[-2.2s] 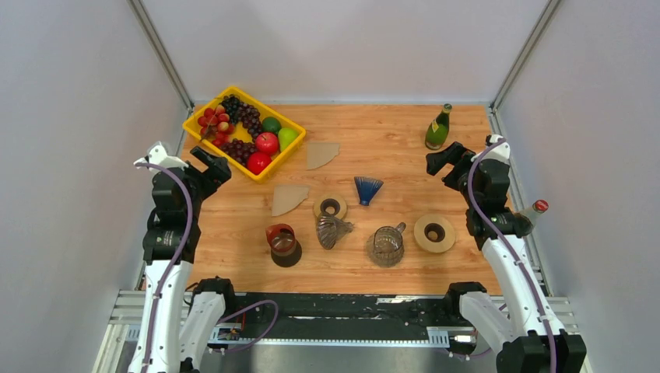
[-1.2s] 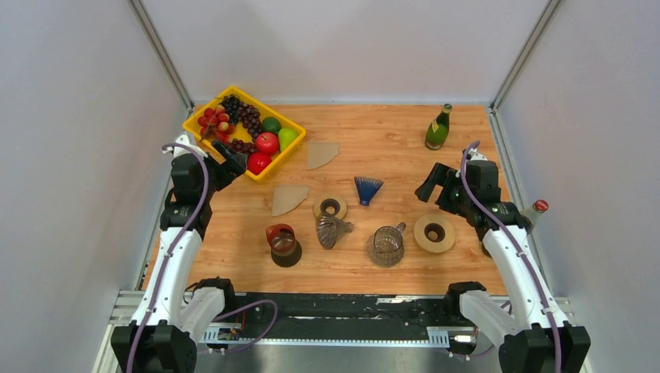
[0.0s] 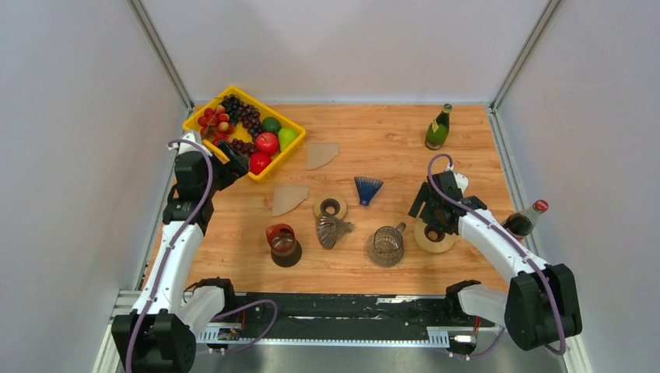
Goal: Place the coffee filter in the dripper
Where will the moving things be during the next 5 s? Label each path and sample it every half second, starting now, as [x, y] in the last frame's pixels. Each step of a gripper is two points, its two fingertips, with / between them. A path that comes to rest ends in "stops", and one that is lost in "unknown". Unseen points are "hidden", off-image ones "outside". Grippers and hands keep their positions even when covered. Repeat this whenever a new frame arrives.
wide wooden ring holder: [434, 233] [434, 232] [434, 230] [436, 233] [437, 231] [420, 214] [388, 229] stops
robot's right gripper: [413, 214]/[437, 225] [411, 217]/[433, 227] [413, 220]/[432, 229] [416, 223]/[432, 231] [419, 220]/[431, 226] [403, 205]/[416, 208] [363, 234]/[375, 230] [368, 238]/[380, 233] [370, 239]/[382, 234] [363, 239]/[383, 231] [375, 183]/[406, 188]

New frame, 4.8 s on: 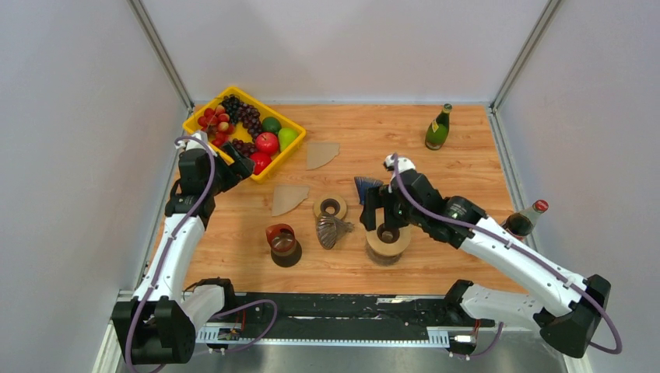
blue ribbed cone dripper: [367, 189] [367, 189] [367, 189] [367, 189] [364, 192] [361, 196] [359, 202] [357, 199] [359, 183] [377, 198] [381, 215]
robot's left gripper: [230, 176]/[252, 162] [231, 177]/[253, 163] [228, 176]/[250, 161] [226, 179]/[247, 163] [226, 179]/[247, 163] [226, 180]/[248, 164] [226, 182]/[248, 166] [226, 183]/[248, 167] [234, 179]/[256, 165] [279, 169]/[296, 164] [338, 185]/[351, 187]
robot's right gripper: [362, 219]/[392, 212] [386, 167]/[413, 180] [381, 166]/[403, 177] [378, 175]/[393, 182] [375, 181]/[385, 186] [374, 189]/[378, 191] [368, 189]/[369, 189] [367, 185]/[367, 185] [370, 165]/[370, 165] [388, 181]/[389, 181] [391, 200]/[391, 200]

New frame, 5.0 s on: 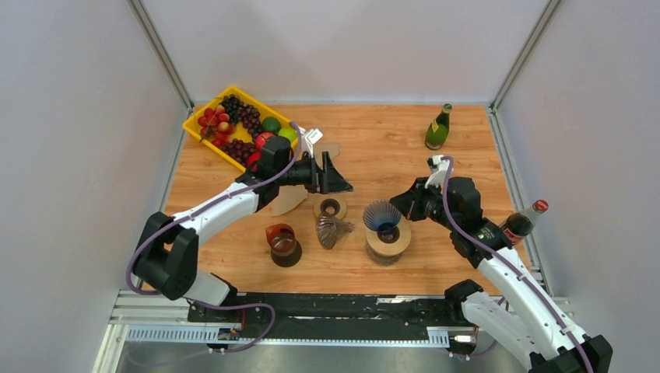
robot's left gripper: [340, 186]/[352, 188] [360, 190]/[373, 193] [365, 202]/[379, 208] [375, 214]/[385, 220] [382, 218]/[382, 218] [379, 210]/[379, 210] [377, 208]/[377, 208] [378, 208]/[380, 209] [371, 209]/[382, 214] [357, 186]/[383, 200] [302, 166]/[331, 169]
robot's right gripper: [391, 200]/[391, 200] [392, 205]/[393, 205] [395, 210]/[407, 210] [400, 217]/[405, 217] [399, 219]/[401, 219] [396, 213]/[397, 213] [394, 210]/[395, 211] [393, 213]/[397, 214] [388, 214]/[400, 216] [383, 201]/[409, 202] [378, 174]/[405, 175]

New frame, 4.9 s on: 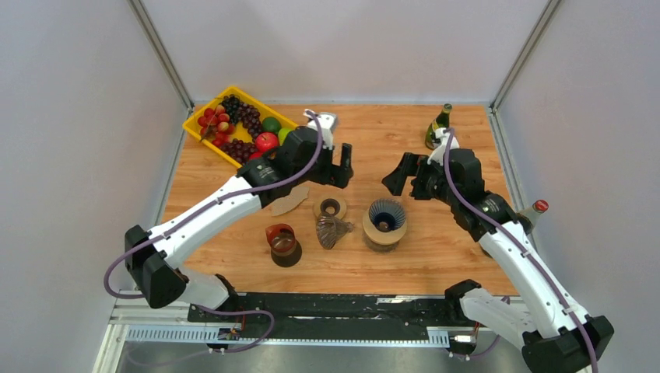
brown paper coffee filter: [288, 199] [288, 199] [288, 199] [288, 199] [288, 198] [290, 197] [291, 196] [292, 188] [323, 177] [331, 185] [332, 192]
robot's left gripper: [323, 164]/[352, 172] [265, 187]/[292, 182] [250, 208]/[271, 197] [260, 209]/[273, 201] [272, 203]/[276, 201] [278, 202]/[280, 201] [279, 202]/[281, 201] [273, 203]/[283, 197] [272, 170]/[293, 169] [312, 181]/[322, 199] [322, 183]/[326, 192]
robot's right gripper: [383, 181]/[411, 182] [346, 164]/[373, 163] [311, 173]/[335, 170] [302, 182]/[321, 180] [296, 189]/[310, 188] [291, 191]/[303, 192] [296, 192]/[300, 193] [298, 185]/[298, 185] [327, 170]/[327, 170] [337, 183]/[337, 183] [335, 191]/[336, 190]

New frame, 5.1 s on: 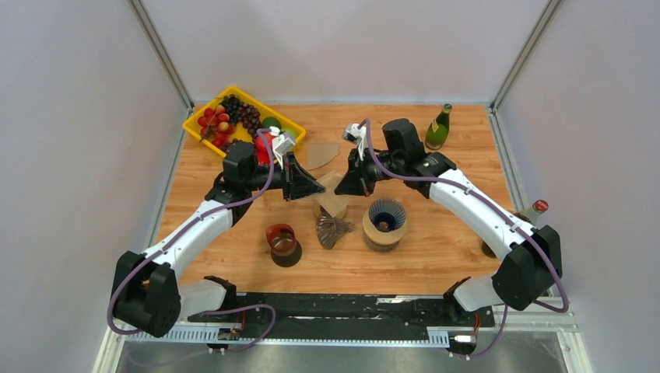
brown paper coffee filter: [332, 194] [330, 183] [329, 182] [329, 180] [328, 183] [327, 186] [331, 182] stops
robot's right gripper: [335, 191]/[336, 190] [341, 179]/[356, 166] [354, 173]/[380, 164] [345, 177]/[368, 167] [337, 184]/[356, 172] [338, 180]/[360, 167] [357, 171]/[385, 164] [352, 180]/[379, 172] [347, 186]/[372, 177] stops

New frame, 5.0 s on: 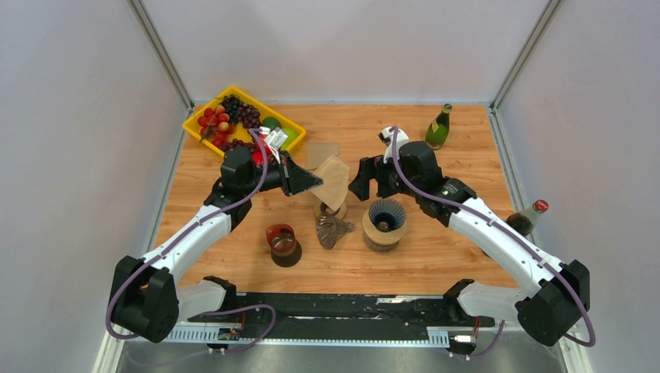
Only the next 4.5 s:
robot's right gripper: [349, 187]/[375, 179] [346, 188]/[371, 179] [352, 183]/[379, 176] [348, 186]/[374, 179] [340, 186]/[361, 177] [334, 185]/[351, 175] [361, 173]/[385, 168] [353, 186]/[375, 179] stops

